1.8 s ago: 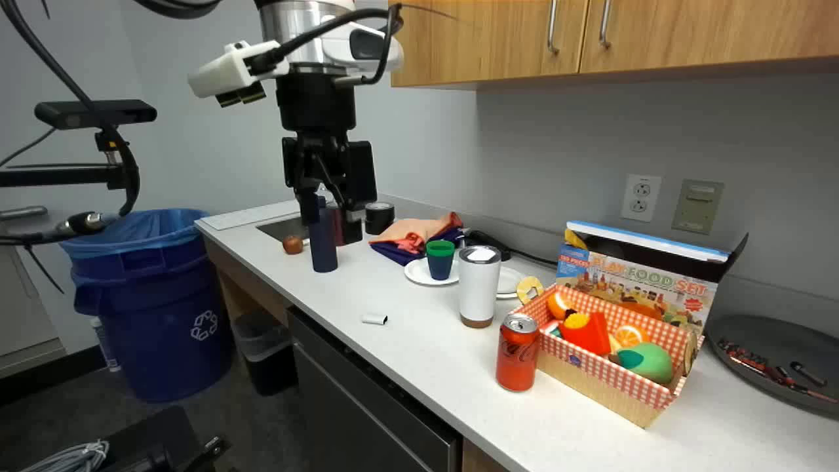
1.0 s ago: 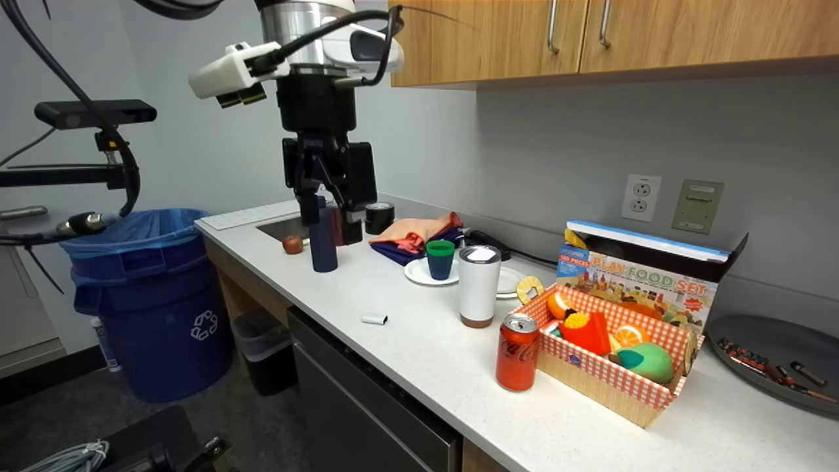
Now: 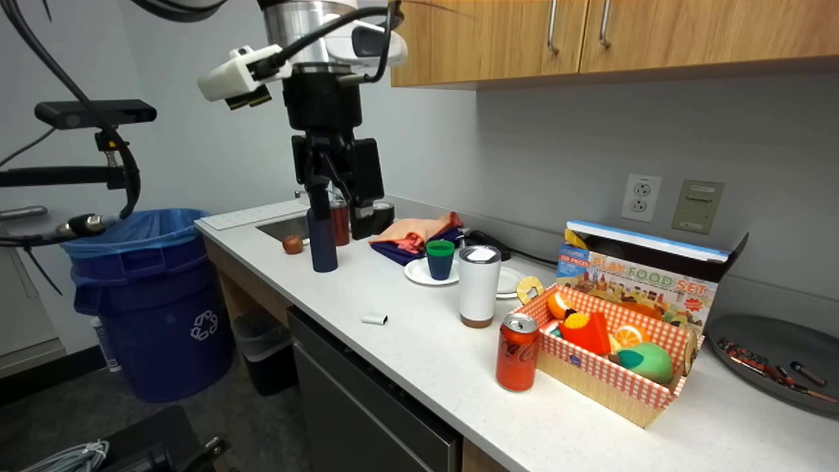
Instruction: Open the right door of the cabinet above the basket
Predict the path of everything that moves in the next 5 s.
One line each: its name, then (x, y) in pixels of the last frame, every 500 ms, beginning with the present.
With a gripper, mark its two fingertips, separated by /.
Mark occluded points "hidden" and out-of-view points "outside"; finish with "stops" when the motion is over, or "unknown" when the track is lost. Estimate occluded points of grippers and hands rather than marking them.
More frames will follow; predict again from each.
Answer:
black robot gripper: (323, 218)/(364, 215) (372, 206)/(408, 218) (367, 196)/(403, 205) (344, 121)/(379, 114) (375, 0)/(399, 18) (399, 0)/(421, 18) outside (519, 0)/(537, 7) outside outside outside

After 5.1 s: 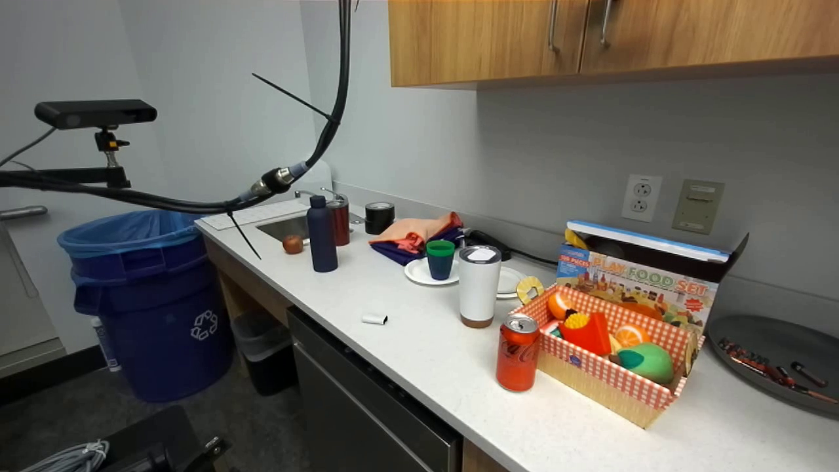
wooden cabinet door with metal handle: (708, 31) (702, 30) (694, 29) (691, 27) (692, 25) (692, 24) (693, 24) (695, 22) (705, 20) stops

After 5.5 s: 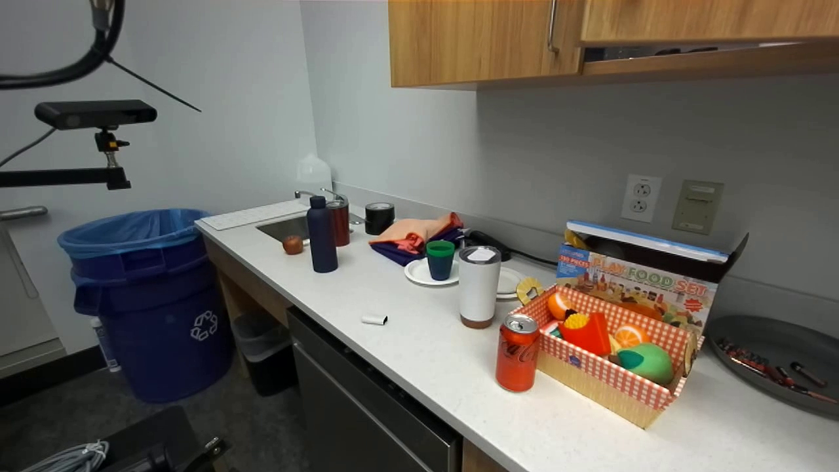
wooden cabinet door with metal handle: (709, 18) (710, 18) (731, 13) (759, 7) hidden hidden hidden hidden hidden hidden hidden

